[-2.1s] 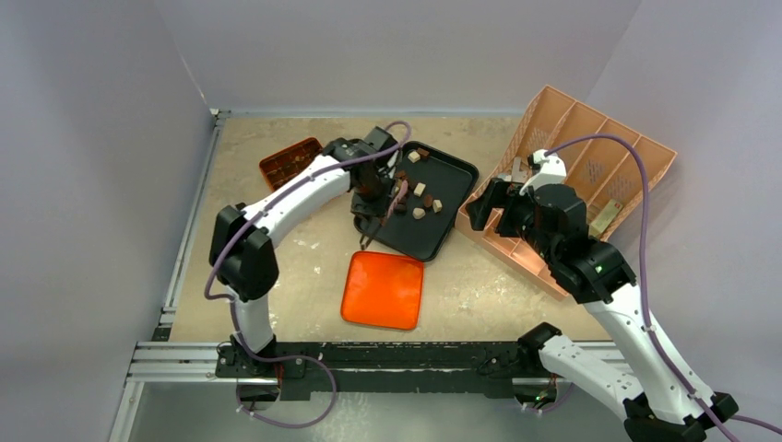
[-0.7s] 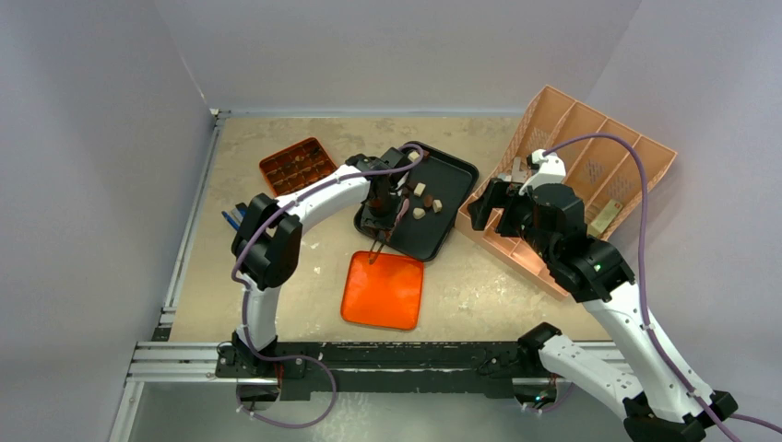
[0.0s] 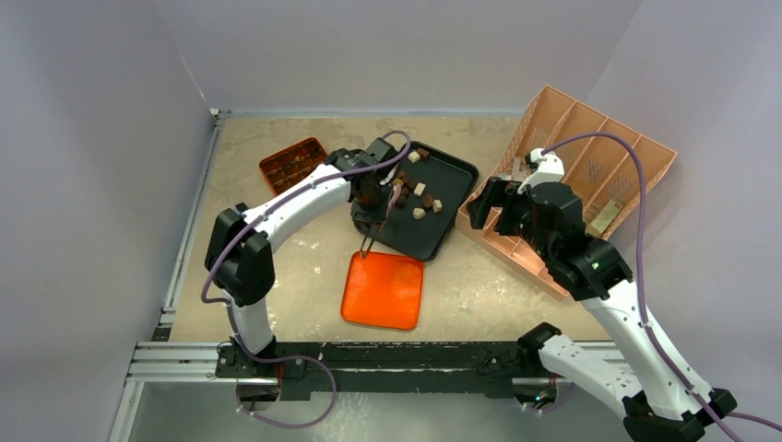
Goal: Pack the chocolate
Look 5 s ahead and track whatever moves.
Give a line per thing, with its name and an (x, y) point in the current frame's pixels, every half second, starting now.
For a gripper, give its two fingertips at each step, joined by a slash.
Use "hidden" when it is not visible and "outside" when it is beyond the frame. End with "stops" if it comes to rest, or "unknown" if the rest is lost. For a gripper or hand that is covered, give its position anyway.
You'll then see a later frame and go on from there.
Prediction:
pink-tipped metal tongs: (379, 220) (337, 202) (297, 187) (286, 188) (279, 188) (279, 187) (279, 184) (277, 174) (323, 188) (372, 204) (396, 222)
brown chocolate piece: (392, 190) hidden hidden hidden hidden hidden hidden hidden hidden (280, 162) (280, 162)
robot's left gripper: (372, 227)/(380, 229) (338, 208)/(346, 208) (293, 192)/(301, 190) (274, 193)/(282, 191) (276, 197)/(284, 194) (275, 194)/(286, 190) (273, 191)/(285, 187) (278, 184)/(289, 180) (323, 189)/(334, 187) (364, 210)/(375, 211) (391, 231)/(403, 234)

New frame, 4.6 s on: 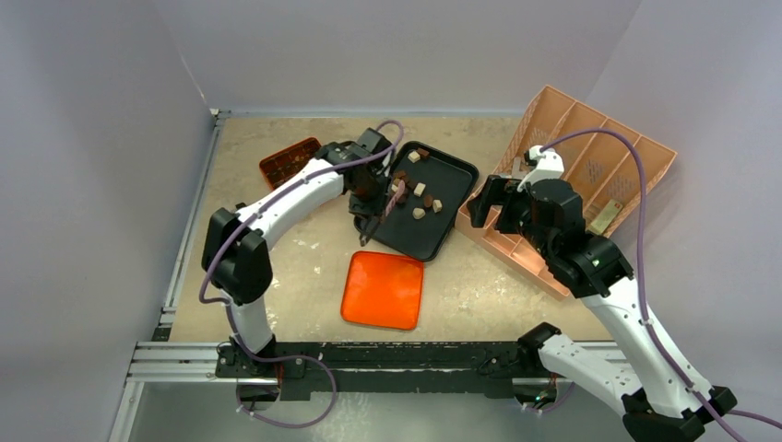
pink-tipped metal tongs: (380, 212) (402, 226) (403, 227) (404, 227) (402, 231) (399, 231) (396, 226) (370, 206) (331, 185) (318, 179) (315, 178)
robot's left gripper: (372, 219)/(384, 221) (393, 232)/(405, 235) (394, 233)/(406, 237) (396, 233)/(407, 236) (396, 235)/(405, 238) (393, 237)/(401, 239) (393, 233)/(400, 235) (368, 217)/(376, 218) (325, 193)/(333, 193) (308, 187)/(316, 186) (312, 185)/(319, 183)

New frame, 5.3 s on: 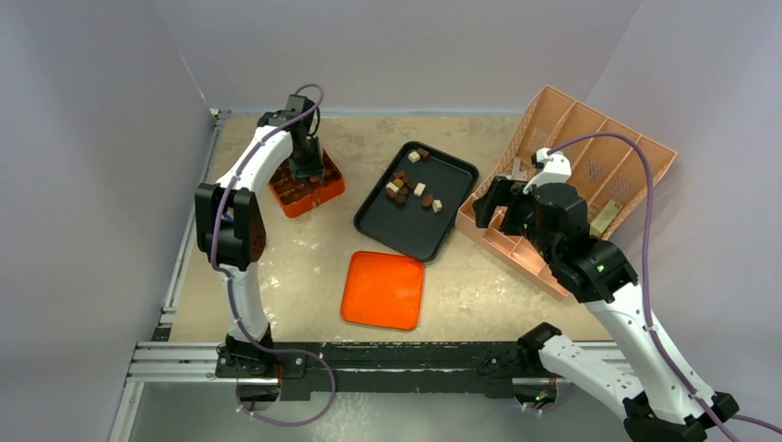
pink-tipped metal tongs: (315, 176) (314, 171) (323, 173) (357, 188) (371, 199) (381, 208) (379, 215) stops
robot's left gripper: (311, 183)/(320, 181) (308, 179)/(319, 177) (315, 182)/(327, 180) (356, 198)/(367, 199) (368, 214)/(378, 215) (371, 215)/(381, 217) (369, 219)/(379, 221) (368, 219)/(379, 221) (368, 219)/(379, 221) (370, 220)/(379, 222) (374, 223)/(383, 225)

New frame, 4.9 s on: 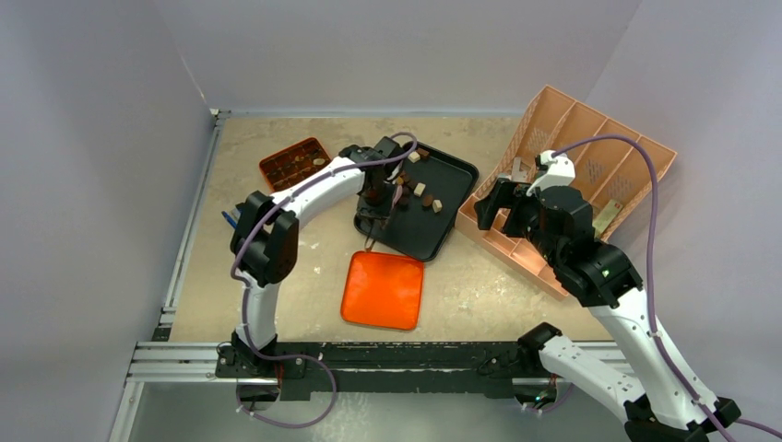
pink-tipped metal tongs: (382, 219) (378, 210) (327, 187) (307, 184) (309, 186) (317, 184) (324, 182) (361, 198) (381, 216) stops
robot's left gripper: (374, 224)/(383, 226) (369, 215)/(377, 216) (323, 194)/(332, 193) (301, 190)/(309, 189) (301, 195)/(309, 193) (298, 195)/(311, 193) (307, 192)/(319, 190) (353, 205)/(365, 207) (373, 223)/(385, 225) (380, 223)/(391, 226) (383, 224)/(391, 226)

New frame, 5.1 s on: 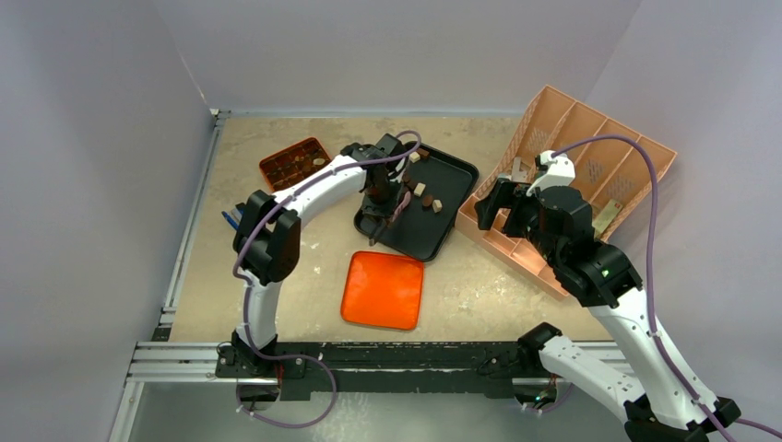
pink-tipped metal tongs: (387, 217) (381, 206) (337, 183) (292, 188) (295, 192) (294, 190) (292, 183) (318, 177) (386, 194) (398, 204) (407, 212)
dark chocolate piece: (401, 200) hidden hidden hidden hidden hidden hidden hidden (293, 165) stops
robot's left gripper: (383, 224)/(390, 225) (378, 210)/(385, 211) (336, 189)/(344, 188) (289, 200)/(297, 198) (292, 201)/(300, 199) (290, 201)/(301, 198) (287, 190)/(298, 187) (312, 187)/(323, 185) (377, 198)/(389, 201) (398, 222)/(410, 225) (402, 225)/(413, 228)

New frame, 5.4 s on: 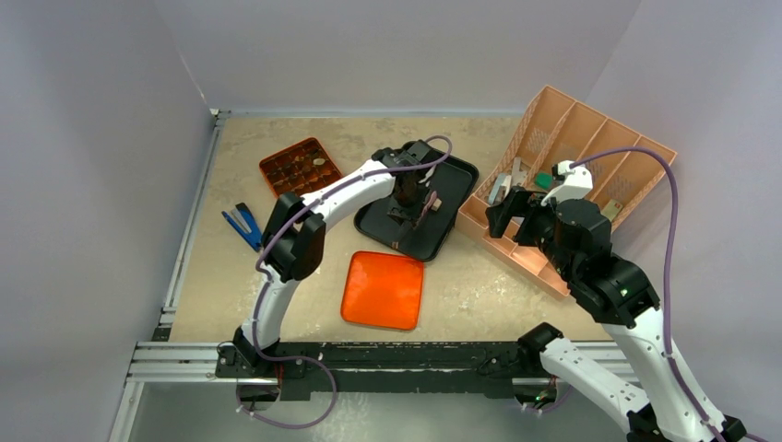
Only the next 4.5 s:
pink-tipped metal tongs: (413, 219) (412, 219) (384, 205) (341, 191) (295, 190) (275, 192) (276, 191) (278, 190) (291, 179) (332, 179)
robot's left gripper: (406, 224)/(415, 227) (406, 224)/(412, 226) (387, 211)/(394, 213) (336, 198)/(344, 197) (292, 200)/(299, 198) (277, 203)/(284, 201) (279, 204)/(287, 201) (277, 200)/(288, 196) (284, 192)/(296, 189) (337, 191)/(348, 191)
robot's right gripper: (488, 208)/(527, 211) (487, 208)/(526, 211) (479, 208)/(518, 211) (468, 208)/(505, 210) (461, 208)/(497, 209) (460, 208)/(496, 209) (460, 208)/(496, 209) (460, 207)/(497, 208) (463, 204)/(500, 205) (467, 204)/(504, 206)

